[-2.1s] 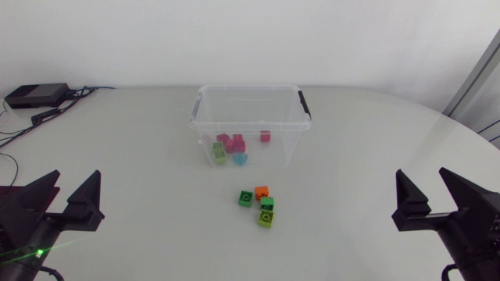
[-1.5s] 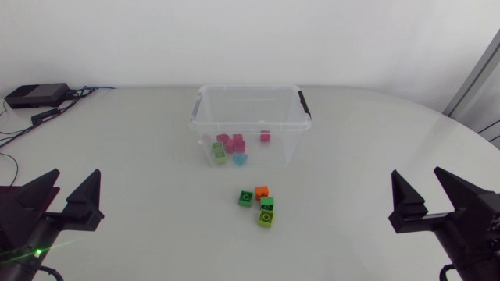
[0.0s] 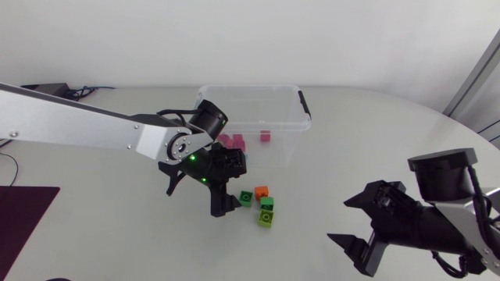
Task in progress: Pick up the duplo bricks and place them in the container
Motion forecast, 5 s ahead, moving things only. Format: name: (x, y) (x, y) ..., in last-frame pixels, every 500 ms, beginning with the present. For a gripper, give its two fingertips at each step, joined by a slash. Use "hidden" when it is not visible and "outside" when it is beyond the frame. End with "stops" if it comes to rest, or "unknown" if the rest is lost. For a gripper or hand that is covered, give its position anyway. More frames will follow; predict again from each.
green duplo brick: (246, 198) (247, 203) (249, 211) (249, 212) (249, 212) (251, 211) (239, 178) (228, 144) (222, 120) (237, 132) (252, 144)
lime duplo brick: (266, 219) (266, 219) (266, 219) (266, 219) (266, 219) (266, 219) (266, 218) (266, 218) (266, 209) (270, 167) (274, 125)
robot's left gripper: (237, 180)/(239, 212) (246, 191)/(243, 215) (237, 211)/(236, 219) (243, 197)/(245, 220) (245, 198)/(255, 222) (242, 210)/(249, 223) (222, 220)/(226, 231) (205, 170)/(209, 181) (215, 115)/(222, 124) (218, 109)/(234, 122) (205, 112)/(226, 138)
robot's right gripper: (327, 240)/(344, 207) (303, 250)/(312, 214) (280, 243)/(287, 210) (282, 242)/(290, 209) (283, 242)/(291, 209) (281, 241)/(290, 207) (273, 244)/(282, 211) (264, 236)/(272, 211) (268, 232)/(272, 221) (281, 197)/(286, 186) (279, 126)/(286, 119)

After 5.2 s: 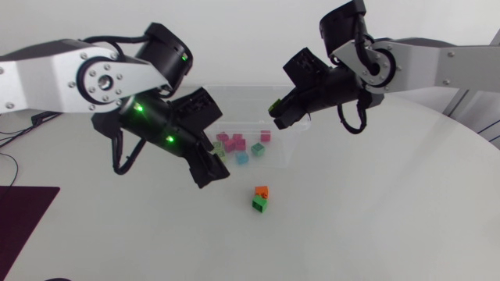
lime duplo brick: (276, 108) hidden hidden hidden hidden (270, 144) stops
green duplo brick: (259, 204) (259, 204) (259, 204) (259, 204) hidden hidden (226, 128) (227, 112) (230, 153) (229, 159) (229, 159)
orange duplo brick: (262, 192) hidden hidden hidden hidden (262, 192) (261, 193) (265, 189) (283, 154) (280, 100) (260, 114)
robot's left gripper: (212, 152)/(228, 181) (237, 190)/(256, 216) (248, 200)/(268, 223) (247, 200)/(266, 219) (249, 207)/(257, 216) (230, 182)/(238, 193) (210, 109)/(220, 117) (221, 104)/(230, 111) (213, 107)/(235, 123) (165, 87)/(193, 109) (110, 76)/(148, 100)
robot's right gripper: (271, 117)/(278, 110) (267, 105)/(289, 91) (304, 132)/(332, 114) (313, 170)/(340, 148) (309, 203)/(329, 173) (275, 213)/(283, 181) (261, 210)/(265, 182) (263, 205)/(264, 199) (286, 170)/(288, 162) (277, 109)/(281, 103) (250, 111)/(264, 94)

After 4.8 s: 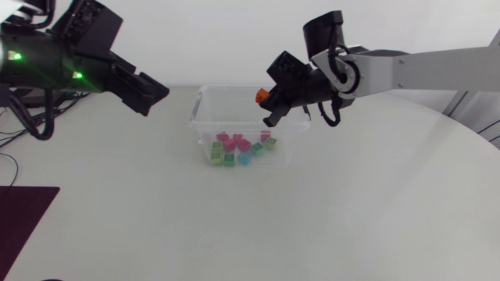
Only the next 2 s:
orange duplo brick: (262, 96) (256, 140) stops
robot's left gripper: (137, 75)/(171, 99) (80, 89)/(123, 112) (21, 111)/(76, 129) (21, 140)/(76, 150) (55, 167)/(101, 171)
robot's right gripper: (259, 108)/(264, 102) (268, 95)/(294, 71) (351, 109)/(395, 84) (393, 149)/(446, 132) (391, 171)/(438, 166)

